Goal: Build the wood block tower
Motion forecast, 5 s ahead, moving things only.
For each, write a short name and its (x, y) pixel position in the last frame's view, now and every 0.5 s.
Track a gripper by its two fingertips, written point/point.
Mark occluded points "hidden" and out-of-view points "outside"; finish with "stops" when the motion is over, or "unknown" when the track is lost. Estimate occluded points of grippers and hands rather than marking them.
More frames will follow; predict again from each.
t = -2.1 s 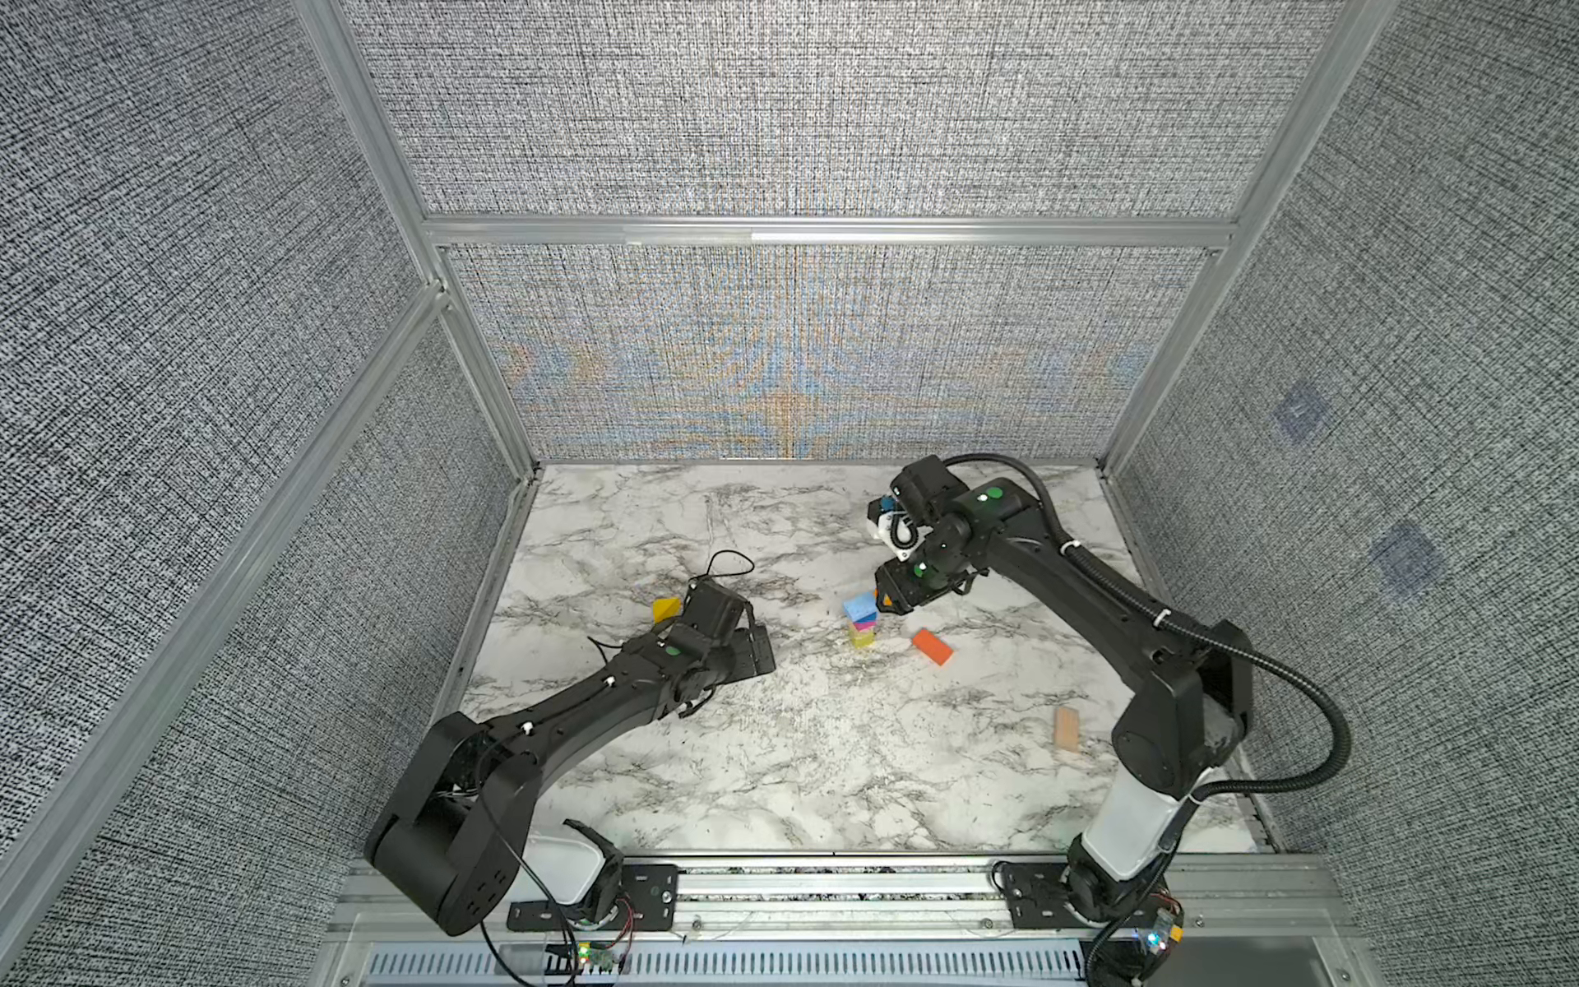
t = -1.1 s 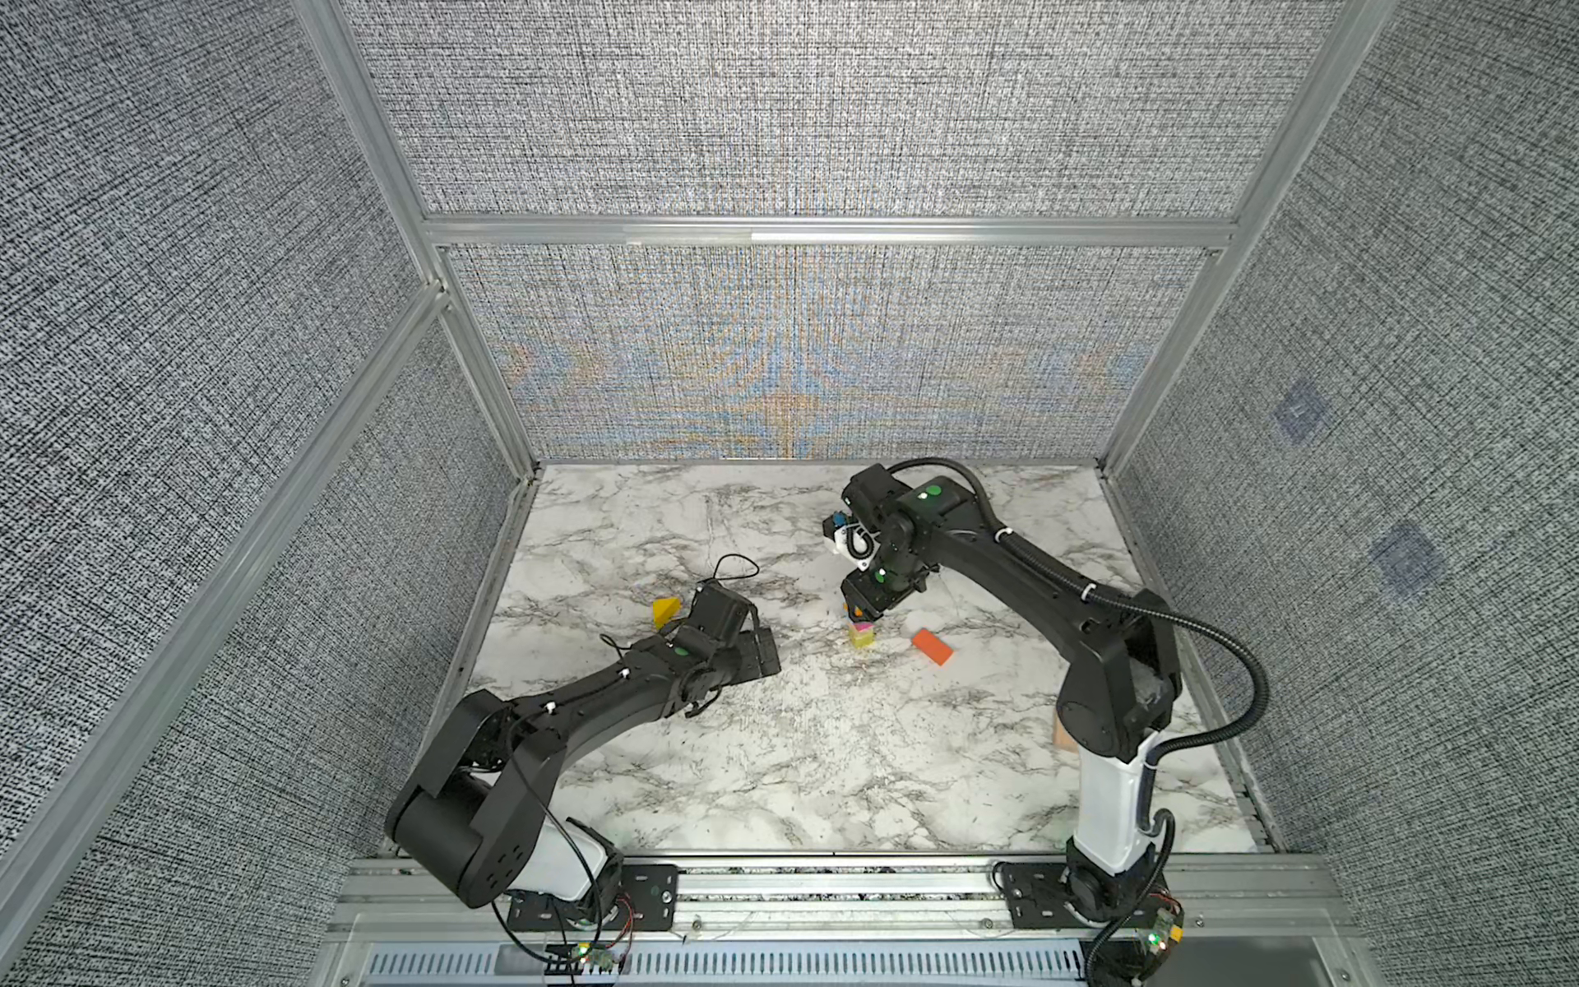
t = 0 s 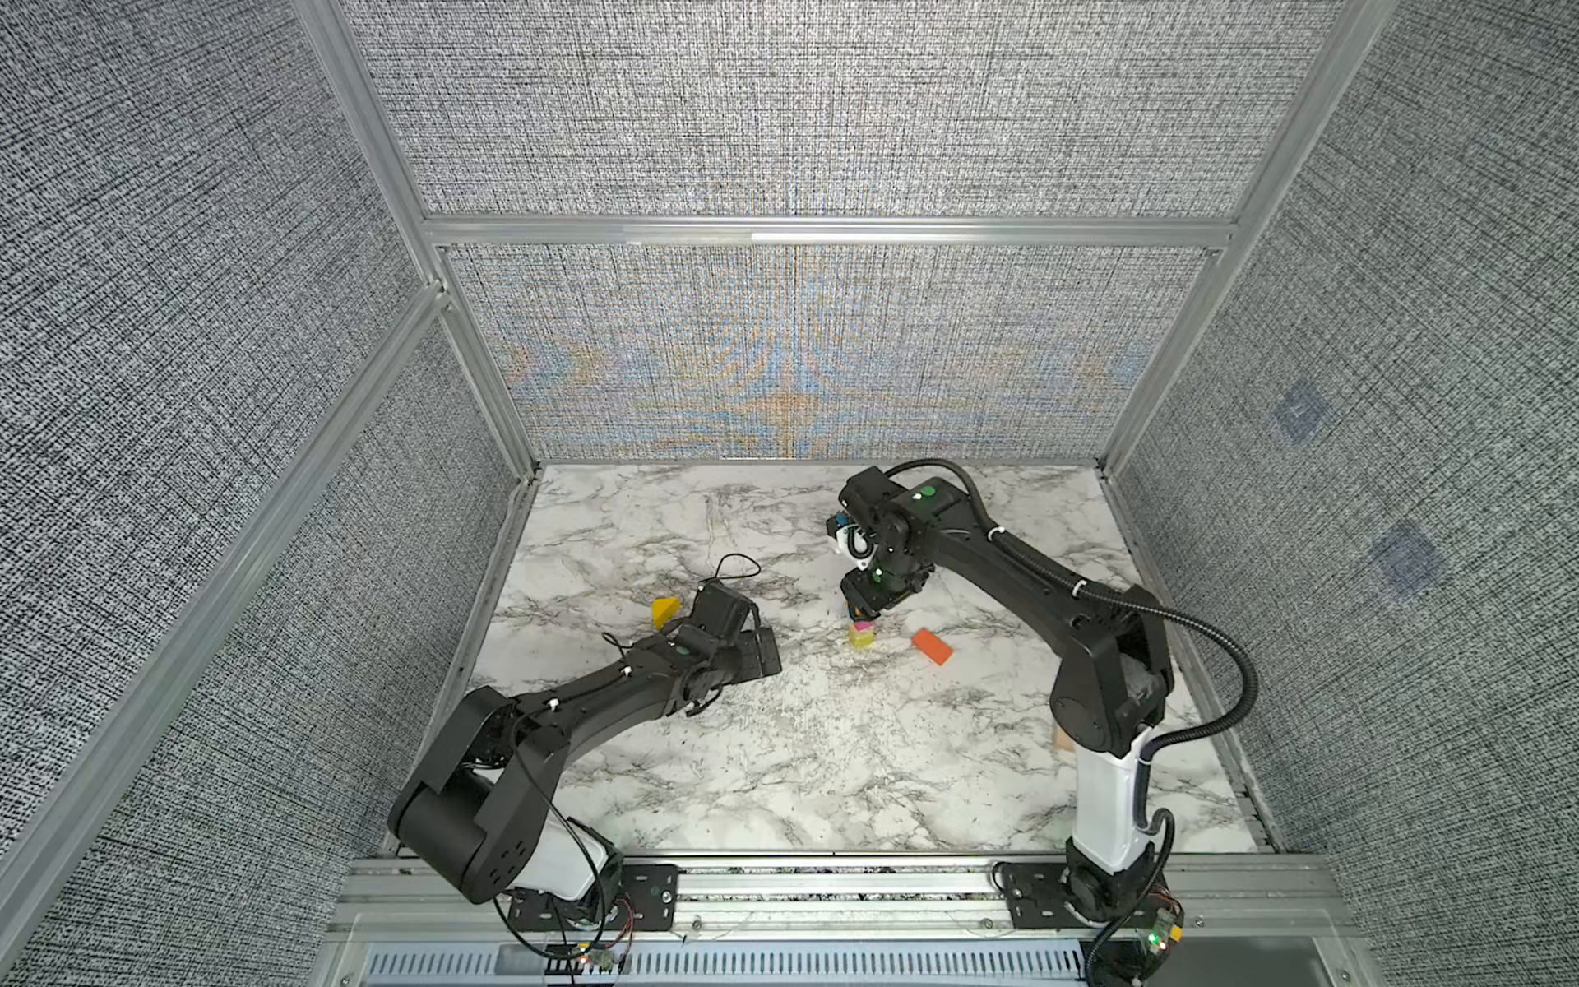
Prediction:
robot's right gripper: (857, 615)/(884, 597) (855, 615)/(886, 596) (853, 616)/(886, 596) (857, 613)/(885, 595) (858, 610)/(887, 594) (857, 608)/(886, 592) (853, 609)/(887, 591) (856, 605)/(894, 587) (923, 594)/(966, 594) (942, 631)/(988, 647) (929, 633)/(974, 652)

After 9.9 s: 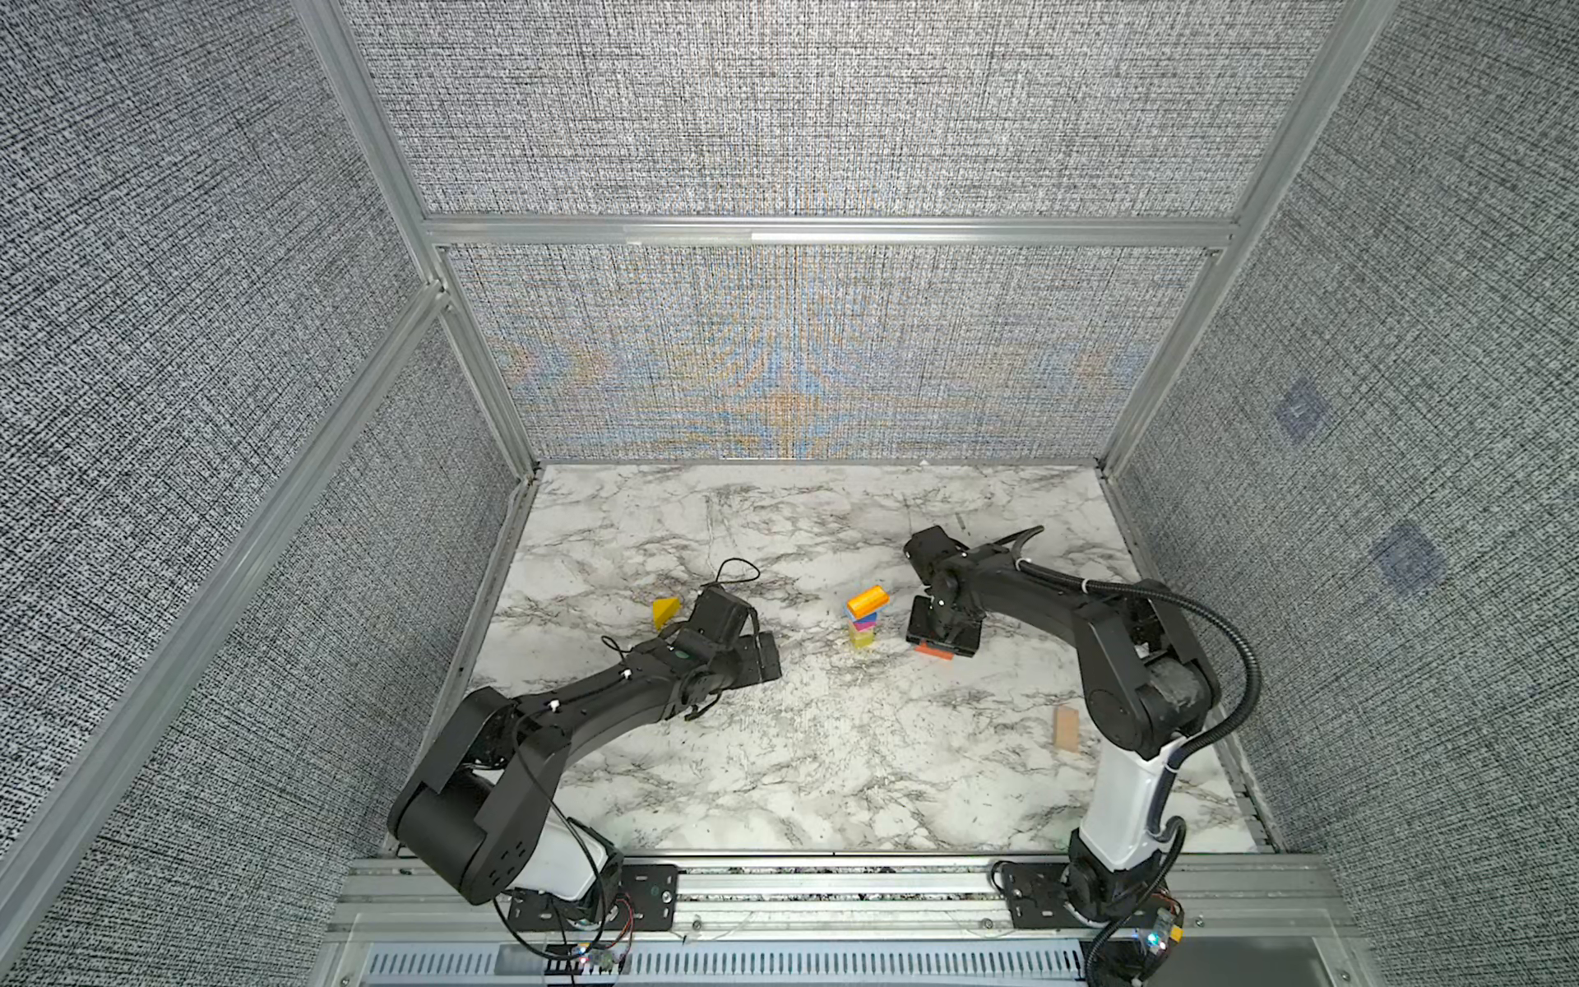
red-orange block: (935, 646) (937, 618) (929, 595) (905, 584) (878, 584) (868, 590) stops
robot's left gripper: (720, 669)/(776, 655) (721, 659)/(778, 646) (719, 653)/(777, 641) (722, 644)/(780, 633) stops
robot's right gripper: (917, 642)/(950, 651) (916, 616)/(951, 618) (914, 596)/(949, 593) (894, 582)/(928, 572) (865, 587)/(896, 573) (854, 598)/(884, 582) stops

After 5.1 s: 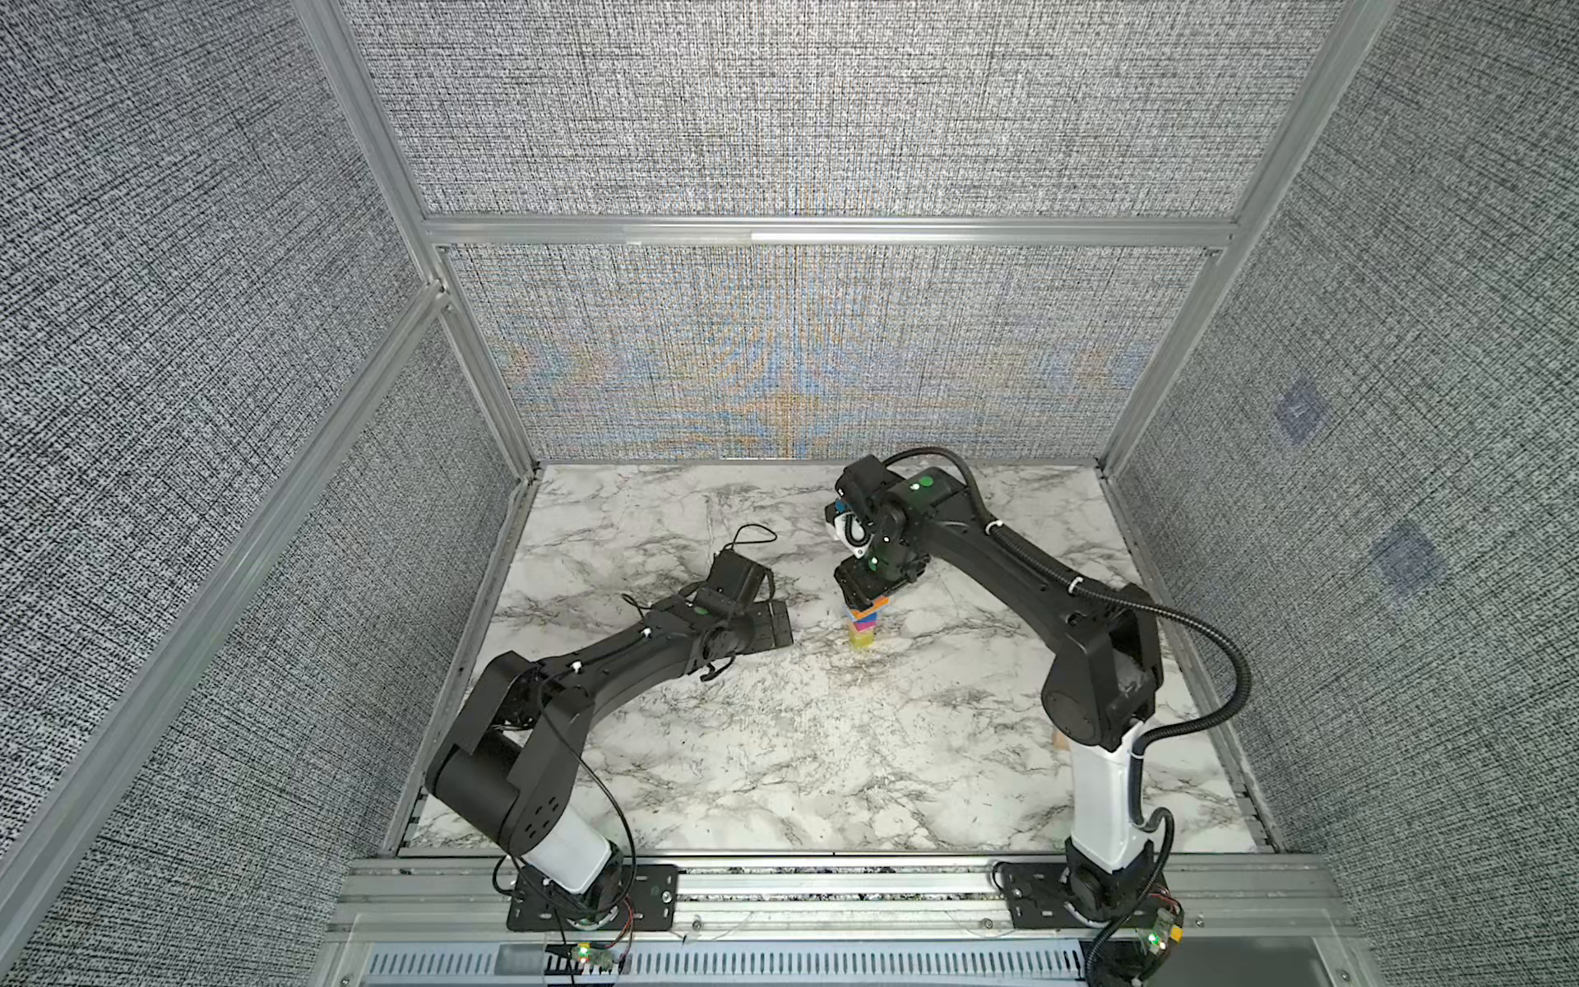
natural wood block: (1066, 728) (1066, 728) (1066, 728) (1066, 728) (1066, 728) (1066, 728) (1066, 728) (1054, 722) (1043, 717) stops
robot's left gripper: (728, 637)/(785, 625) (728, 637)/(785, 625) (724, 637)/(782, 625) (717, 646)/(776, 634) (728, 665)/(784, 653) stops
robot's right gripper: (851, 604)/(884, 584) (850, 603)/(885, 581) (853, 596)/(893, 574) (927, 600)/(976, 596) (1009, 652)/(1061, 673) (1042, 691)/(1089, 731) (1036, 698)/(1078, 740) (1035, 691)/(1065, 721) (1002, 666)/(1029, 687) (1011, 656)/(1051, 682) (1018, 696)/(1067, 732)

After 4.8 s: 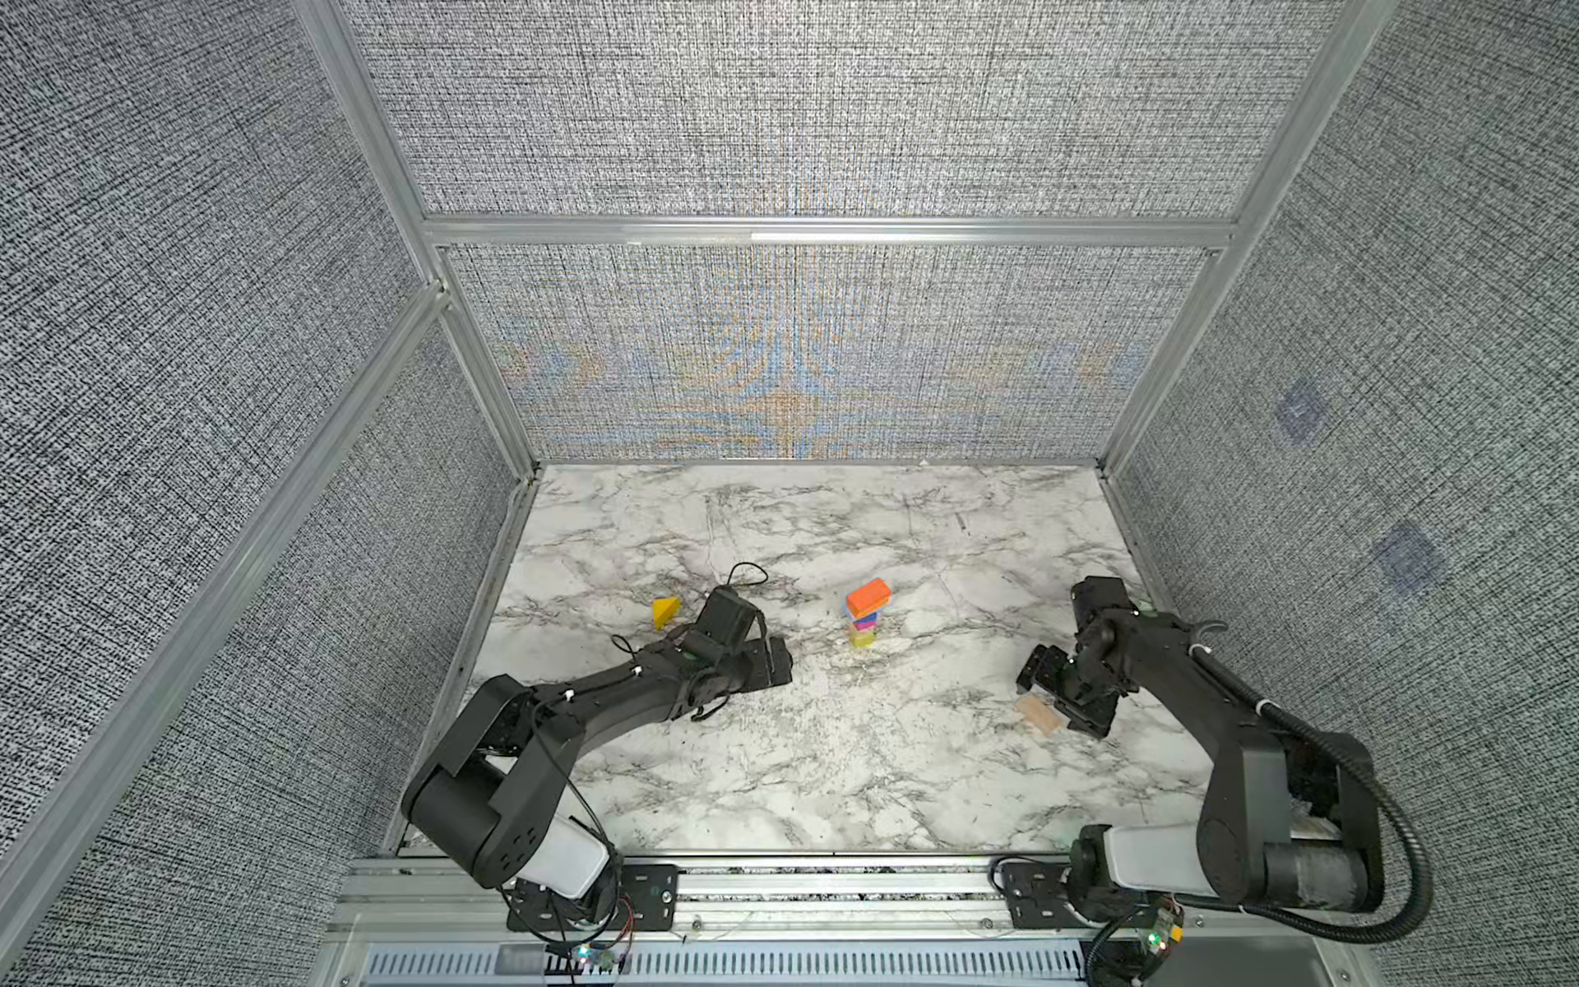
natural wood block: (1036, 713) (1036, 713) (1036, 713) (1036, 713) (1034, 677) (1024, 633) (972, 601) (925, 580) hidden (873, 583) (870, 588)
robot's left gripper: (735, 673)/(789, 661) (734, 674)/(789, 662) (734, 674)/(789, 662) (734, 674)/(789, 662) (734, 670)/(789, 658) (728, 657)/(785, 644) (729, 630)/(788, 618) (734, 618)/(794, 610) (734, 625)/(794, 617) (731, 631)/(789, 622) (730, 637)/(789, 628)
robot's right gripper: (1020, 691)/(1068, 725) (1015, 697)/(1062, 733) (1016, 699)/(1055, 729) (1015, 702)/(1051, 728) (1017, 688)/(1049, 707) (1003, 632)/(1038, 642) (958, 597)/(994, 596) (904, 586)/(937, 577) (871, 587)/(900, 574) stops

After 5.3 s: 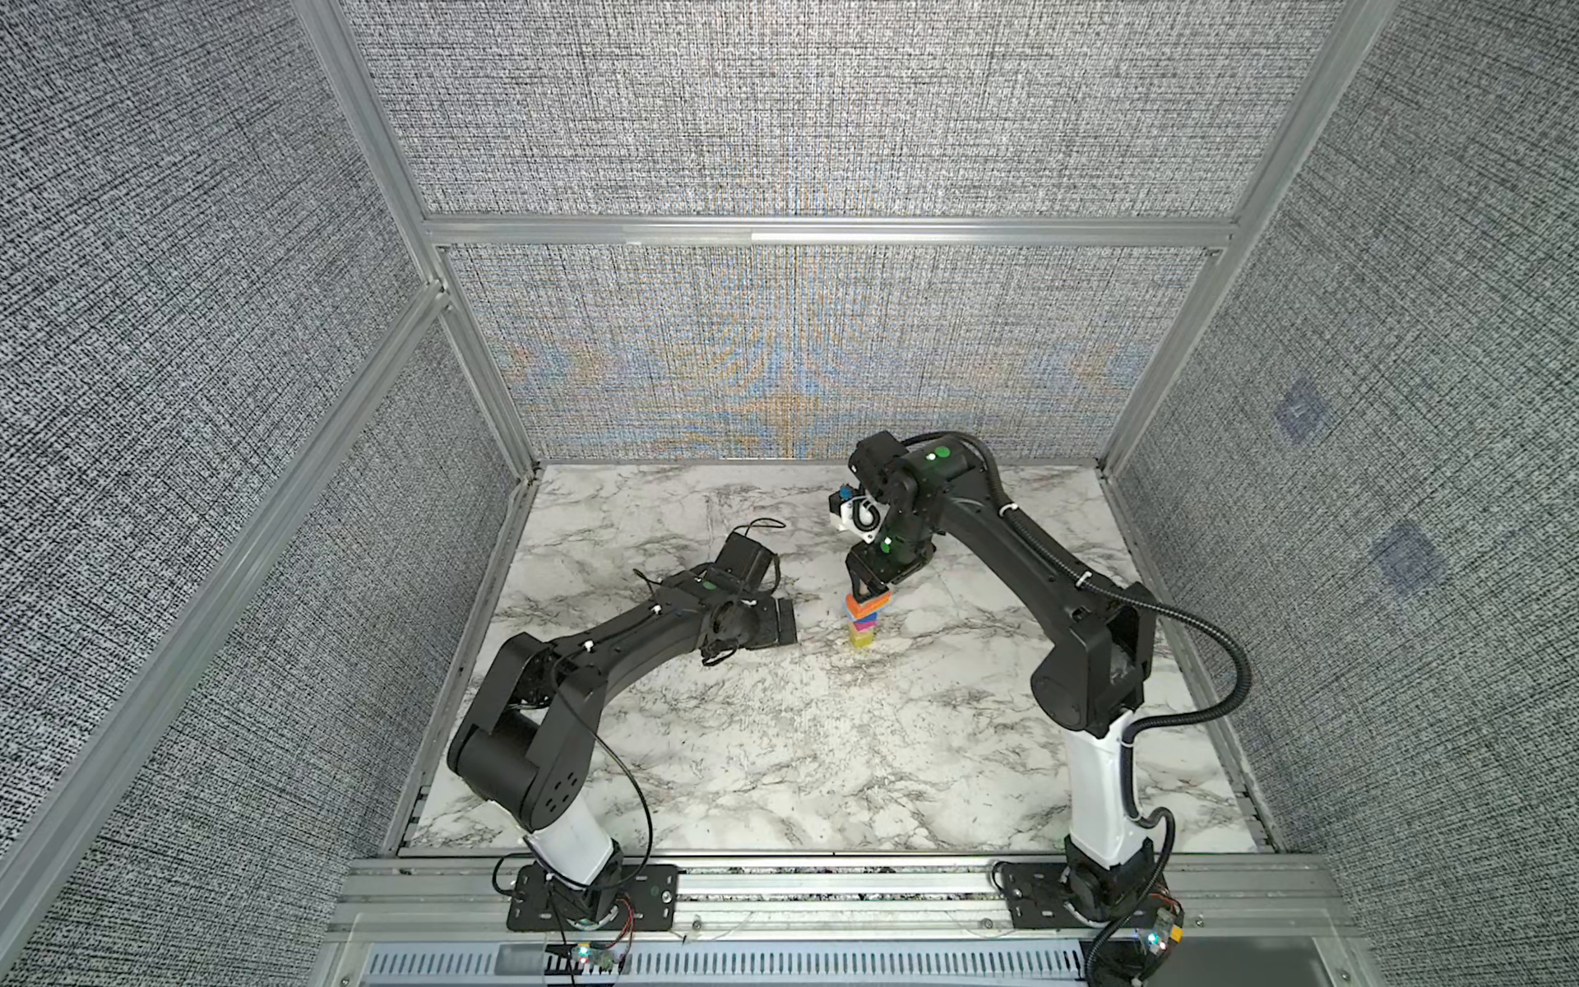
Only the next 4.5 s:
robot's left gripper: (732, 639)/(790, 630) (733, 641)/(791, 632) (734, 640)/(791, 630) (734, 641)/(791, 631) (733, 642)/(791, 633) (734, 642)/(791, 632) (733, 643)/(790, 632) (733, 641)/(790, 630) (730, 637)/(788, 627) (701, 623)/(763, 611)
robot's right gripper: (861, 596)/(888, 578) (862, 600)/(888, 582) (860, 601)/(887, 584) (859, 601)/(885, 584) (859, 600)/(885, 583) (858, 601)/(887, 582) (857, 602)/(889, 580) (856, 601)/(888, 579) (855, 594)/(890, 571) (873, 574)/(919, 549)

